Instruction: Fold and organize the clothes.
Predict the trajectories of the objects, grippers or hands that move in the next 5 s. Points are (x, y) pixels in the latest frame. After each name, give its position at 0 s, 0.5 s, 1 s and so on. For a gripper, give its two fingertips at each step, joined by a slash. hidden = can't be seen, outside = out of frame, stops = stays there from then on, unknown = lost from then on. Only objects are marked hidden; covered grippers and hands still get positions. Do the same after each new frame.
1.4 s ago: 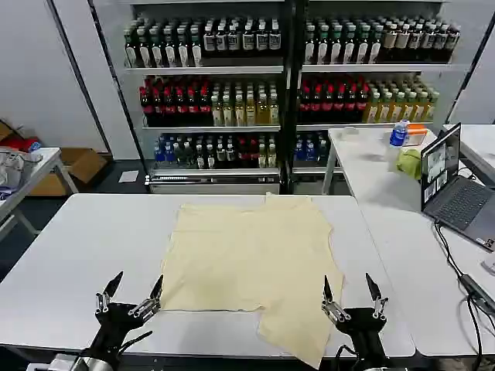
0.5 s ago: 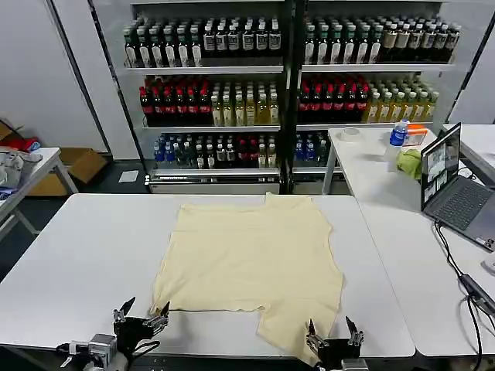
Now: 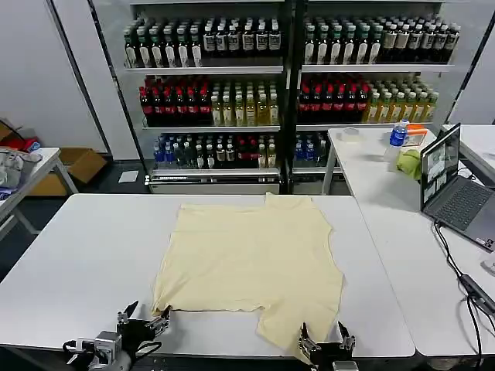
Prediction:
pale yellow T-shirt: (255, 264) (254, 265) (253, 266) (252, 267) (254, 263) (252, 256) (251, 249) stops
robot's left gripper: (157, 307)/(157, 307) (158, 308)/(158, 308) (158, 307)/(159, 307) (154, 300)/(154, 300) (154, 291)/(155, 291) (159, 282)/(159, 282) (161, 272)/(161, 272) (166, 268)/(167, 268) (158, 263)/(182, 272) (155, 275)/(181, 283) (156, 283)/(182, 289)
robot's right gripper: (304, 330)/(328, 328) (311, 330)/(311, 330) (312, 327)/(312, 327) (325, 315)/(325, 315) (334, 294)/(334, 294) (329, 271)/(329, 271) (323, 250)/(323, 250) (316, 245)/(316, 245) (302, 253)/(327, 245) (311, 259)/(337, 253) (318, 272)/(344, 268)

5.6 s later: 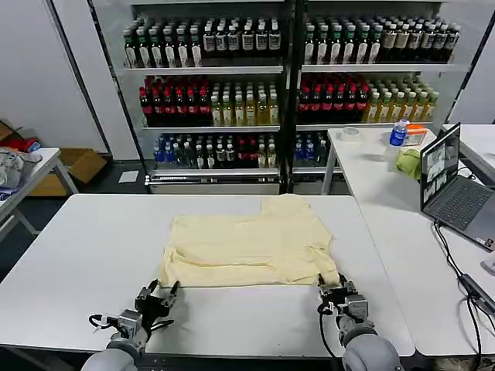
pale yellow T-shirt: (251, 248) (247, 250) (249, 257) (251, 275) (254, 291) stops
robot's left gripper: (169, 287)/(169, 287) (167, 287)/(168, 287) (165, 291)/(166, 291) (164, 315)/(164, 315) (149, 330)/(174, 339) (131, 321)/(162, 330) (129, 292)/(159, 298) (147, 266)/(173, 270) (159, 250)/(183, 253) (160, 245)/(183, 248) (173, 249)/(174, 249)
robot's right gripper: (325, 275)/(325, 275) (326, 278)/(326, 278) (332, 290)/(332, 290) (340, 312)/(340, 312) (328, 334)/(359, 325) (339, 312)/(371, 304) (332, 275)/(361, 270) (313, 243)/(339, 239) (300, 234)/(323, 230) (297, 235)/(319, 233) (308, 237)/(308, 237)

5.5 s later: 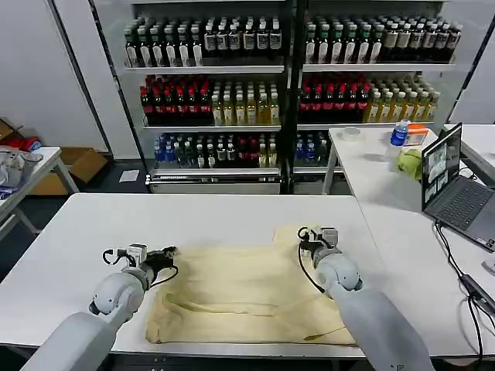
pale yellow T-shirt: (255, 292) (256, 288) (257, 289) (257, 291) (258, 299) (260, 303) (260, 304) (260, 304) (260, 304) (261, 304) (228, 301)
robot's left gripper: (175, 251)/(176, 251) (174, 240)/(175, 240) (172, 239)/(173, 239) (170, 249)/(172, 250) (172, 267)/(173, 267) (172, 278)/(179, 279) (162, 276)/(188, 280) (168, 286)/(193, 287) (183, 289)/(184, 289) (183, 289)/(183, 289) (159, 286)/(159, 286)
robot's right gripper: (306, 234)/(306, 234) (308, 221)/(308, 221) (317, 217)/(317, 217) (326, 234)/(326, 234) (335, 259)/(335, 259) (322, 279)/(349, 276) (326, 283)/(355, 280) (332, 286)/(362, 284) (335, 286)/(365, 285) (338, 285)/(369, 283) (338, 282)/(368, 281)

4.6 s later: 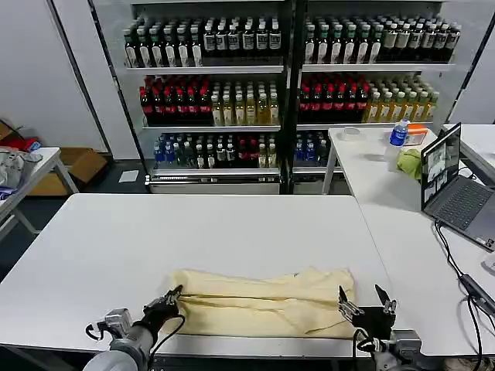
pale yellow T-shirt: (261, 305) (220, 301) (181, 295) (179, 292) (197, 293) (206, 294) (210, 295) stops
robot's left gripper: (181, 288)/(182, 288) (147, 284)/(148, 284) (85, 265)/(86, 265) (112, 252)/(113, 252) (169, 259)/(170, 258) (211, 266)/(212, 266) (223, 274)/(245, 267) (234, 272)/(256, 266) (178, 272)/(200, 265) (157, 286)/(179, 278) (162, 292)/(183, 283)

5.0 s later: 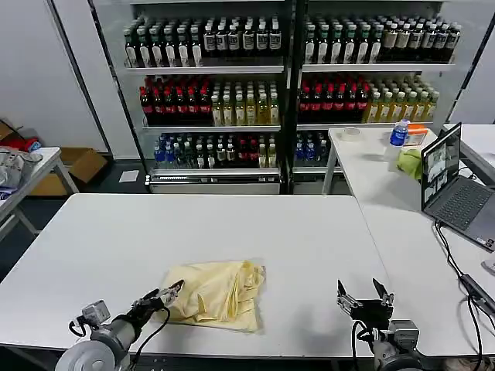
pale yellow T-shirt: (211, 295) (213, 295) (213, 295) (191, 288) (140, 277) (88, 274) (119, 278) (161, 277) (194, 275) stops
robot's left gripper: (162, 292)/(183, 283) (179, 285)/(181, 285) (180, 285)/(181, 285) (172, 274)/(172, 274) (82, 239)/(83, 239) (57, 226)/(57, 226) (154, 268)/(155, 269) (211, 273)/(212, 273) (236, 264)/(260, 280) (191, 255)/(218, 260) (140, 267)/(170, 264)
robot's right gripper: (337, 279)/(367, 278) (339, 280)/(369, 279) (342, 281)/(373, 281) (345, 281)/(376, 281) (342, 278)/(373, 278) (343, 280)/(374, 280) (344, 285)/(375, 286) (346, 288)/(378, 288) (340, 284)/(372, 283) (297, 272)/(325, 272) (243, 253)/(267, 256)

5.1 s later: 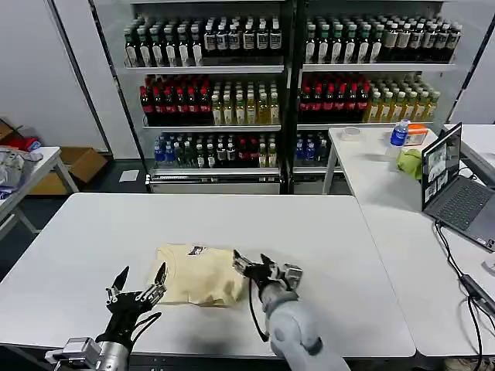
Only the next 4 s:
pale yellow T-shirt: (196, 275) (196, 275) (202, 272) (217, 266) (234, 258) (241, 255) stops
robot's left gripper: (136, 269)/(166, 266) (127, 272)/(158, 267) (127, 272)/(157, 267) (131, 273)/(161, 268) (134, 274)/(164, 269) (135, 273)/(165, 269) (141, 271)/(171, 268) (144, 267)/(174, 265) (146, 267)/(176, 265)
robot's right gripper: (235, 250)/(258, 253) (225, 250)/(225, 250) (232, 246)/(232, 246) (249, 240)/(249, 240) (268, 232)/(268, 232) (270, 218)/(292, 218) (298, 228)/(324, 224) (318, 246)/(348, 242) (326, 248)/(358, 245)

